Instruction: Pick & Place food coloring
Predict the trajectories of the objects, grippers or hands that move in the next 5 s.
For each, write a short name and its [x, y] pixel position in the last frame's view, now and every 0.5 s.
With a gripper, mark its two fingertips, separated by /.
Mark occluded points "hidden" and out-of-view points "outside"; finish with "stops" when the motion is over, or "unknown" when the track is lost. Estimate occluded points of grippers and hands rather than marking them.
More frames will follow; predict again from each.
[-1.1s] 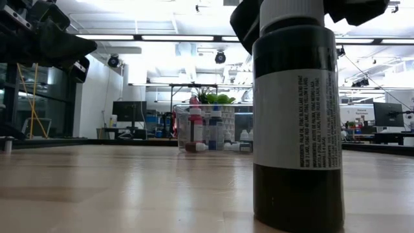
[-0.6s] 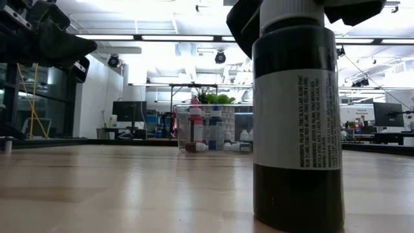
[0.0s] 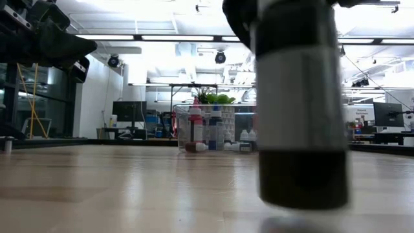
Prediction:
dark food coloring bottle with white cap: [299, 87] [214, 16] [219, 33] [232, 57] [225, 91] [220, 112] [214, 129] stops
right gripper: [251, 9]/[317, 0] outside [211, 8]/[229, 7] [228, 40]/[239, 41] [220, 76]/[230, 77] [214, 98]/[224, 99] [208, 116]/[219, 116] [212, 106]/[224, 105] [229, 82]/[230, 75] [294, 75]/[299, 72] [323, 65]/[327, 63]

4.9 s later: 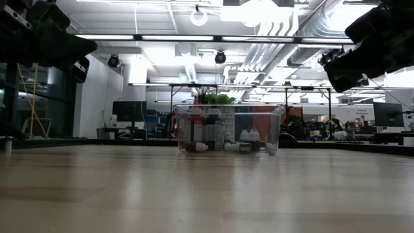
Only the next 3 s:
right gripper: [323, 67]/[328, 66] [322, 55]/[325, 52] [320, 59]/[324, 56] [319, 63]/[323, 61] [321, 68]/[324, 65] stops

